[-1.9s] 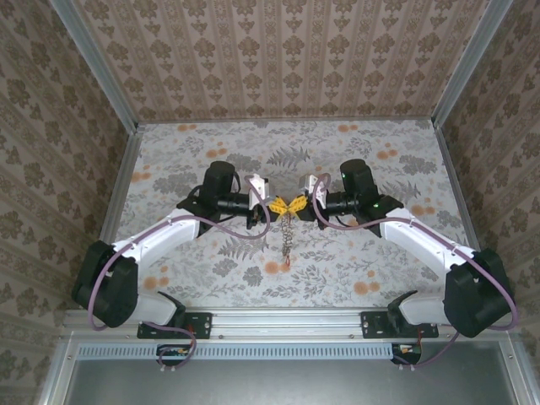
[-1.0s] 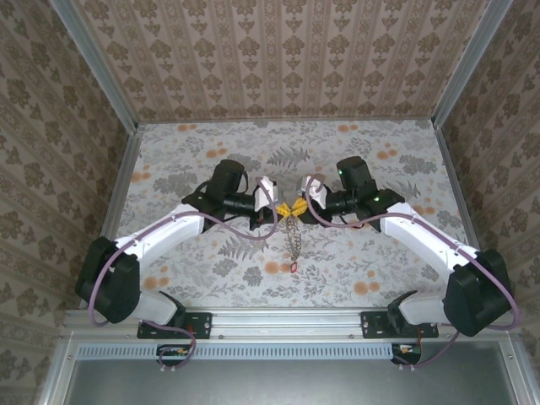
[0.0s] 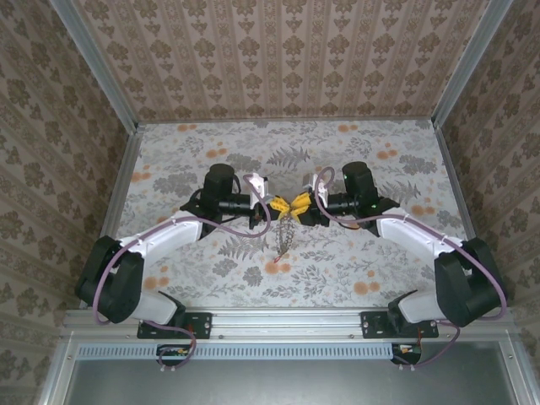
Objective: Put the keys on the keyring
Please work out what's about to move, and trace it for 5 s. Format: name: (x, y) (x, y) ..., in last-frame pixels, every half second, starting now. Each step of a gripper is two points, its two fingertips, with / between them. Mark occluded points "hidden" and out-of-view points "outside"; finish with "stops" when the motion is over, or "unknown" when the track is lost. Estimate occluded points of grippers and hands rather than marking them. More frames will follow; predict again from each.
metal keyring disc with tagged keys: (285, 230) (287, 228) (288, 227) (292, 224) (294, 232) (296, 240) (298, 244) (300, 247) stops
robot's left gripper: (288, 209)/(288, 209) (288, 208)/(288, 208) (287, 204)/(287, 204) (287, 205)/(287, 205) (288, 217)/(288, 217) (306, 222)/(306, 222) (321, 230)/(320, 234) (297, 211)/(300, 218) (220, 170)/(235, 170) (197, 183)/(208, 179) (206, 183)/(212, 181)
robot's right gripper: (291, 214)/(292, 206) (290, 210)/(291, 208) (290, 207)/(290, 206) (293, 203)/(293, 203) (300, 205)/(303, 199) (330, 191)/(341, 188) (349, 198)/(363, 198) (329, 216)/(344, 217) (306, 206)/(319, 206) (296, 206)/(310, 204) (298, 207)/(312, 206)

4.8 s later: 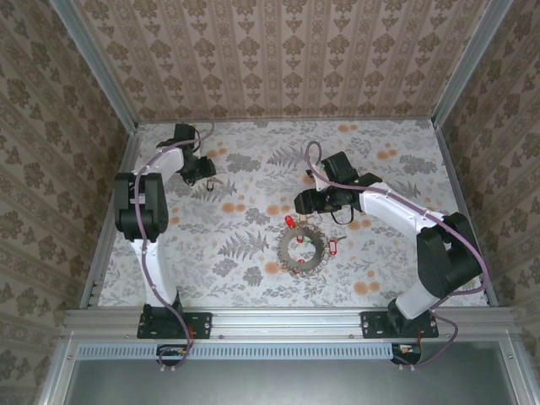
metal keyring disc with tagged keys: (301, 249) (301, 249) (301, 249) (301, 249) (301, 249) (301, 249) (301, 249) (301, 249) (297, 235) (292, 219) (287, 202)
key with black tag: (213, 183) hidden hidden hidden (343, 215) (351, 221) stops
robot's left gripper: (201, 178)/(211, 175) (206, 180)/(209, 179) (220, 179)/(220, 179) (306, 181)/(306, 181) (340, 209)/(340, 209) (323, 204)/(332, 208) (288, 216)/(296, 219) (288, 241)/(294, 242) (282, 244)/(285, 244) (271, 226)/(281, 227) (219, 190)/(245, 187)
robot's right gripper: (297, 207)/(312, 206) (298, 208)/(313, 206) (308, 209)/(324, 207) (356, 204)/(374, 209) (374, 208)/(392, 216) (361, 210)/(376, 217) (314, 219)/(328, 220) (309, 227)/(321, 227) (306, 234)/(314, 235) (306, 228)/(310, 228) (303, 191)/(304, 191)

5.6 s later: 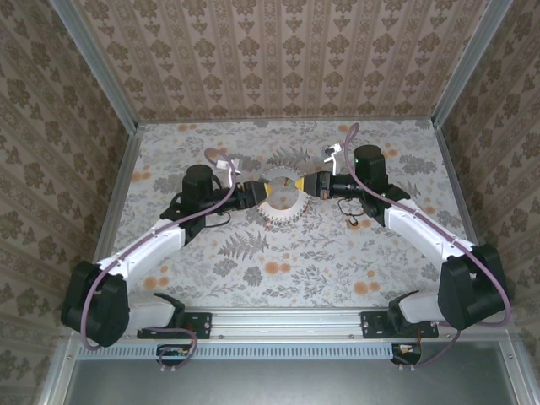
metal keyring disc with tagged keys: (282, 195) (283, 189) (280, 186) (278, 183) stops
robot's left gripper: (263, 192)/(270, 189) (269, 181)/(270, 181) (266, 173)/(267, 173) stops
robot's right gripper: (297, 183)/(298, 183) (299, 179)/(301, 179) (328, 188)/(339, 183) (311, 211)/(314, 207) (299, 214)/(302, 209) (296, 214)/(299, 209) (291, 216)/(294, 209) (291, 213)/(295, 206) stops

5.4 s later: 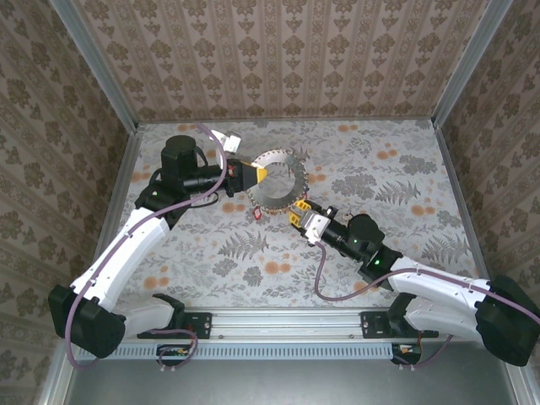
metal keyring disc with tagged keys: (277, 181) (277, 180) (277, 181) (277, 181) (276, 181) (274, 181) (273, 181) (272, 200) (271, 208) (271, 205) (271, 197)
robot's left gripper: (264, 171)/(265, 172) (264, 171)/(265, 171) (264, 171)/(265, 171) (264, 171)/(265, 171) (264, 171)/(265, 171) (261, 169)/(262, 170) (256, 177)/(261, 177) (258, 199)/(259, 198) (259, 209)/(260, 208) (260, 194)/(261, 194) (257, 187)/(258, 188)
robot's right gripper: (289, 210)/(294, 203) (291, 208)/(296, 201) (292, 213)/(298, 203) (292, 210)/(296, 204) (291, 206)/(295, 201) (295, 200)/(295, 199) (297, 196)/(297, 195) (297, 207)/(297, 207) (295, 212)/(296, 212) (304, 217)/(307, 212) (298, 225)/(300, 219)

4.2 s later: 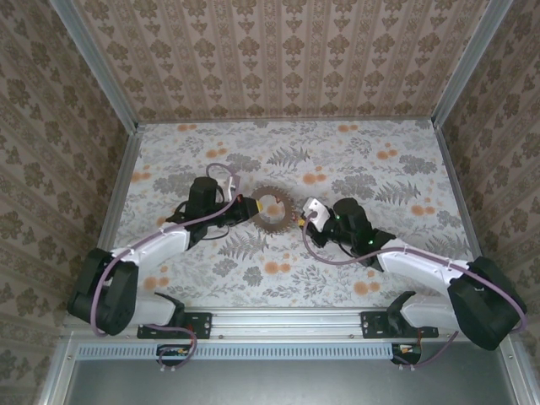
metal keyring disc with tagged keys: (272, 209) (271, 201) (270, 195) (270, 195) (269, 194) (269, 191) (268, 189) (269, 188) (268, 186) (268, 191) (271, 199)
robot's left gripper: (260, 207)/(261, 207) (258, 185)/(259, 186) (257, 188)/(257, 189) (256, 188)/(257, 189) (256, 187)/(257, 188) (256, 185)/(257, 186) (255, 184)/(256, 185) (256, 182)/(256, 183) (253, 179)/(254, 180) (253, 182)/(257, 183) (254, 202)/(261, 201)
robot's right gripper: (299, 221)/(300, 219) (304, 220)/(307, 214) (293, 225)/(295, 219) (285, 227)/(287, 223) (284, 221)/(286, 215) (286, 214)/(288, 210) (287, 212)/(289, 207) (288, 206)/(288, 205) (290, 203)/(290, 203) (293, 203)/(294, 203) (295, 207)/(296, 207)

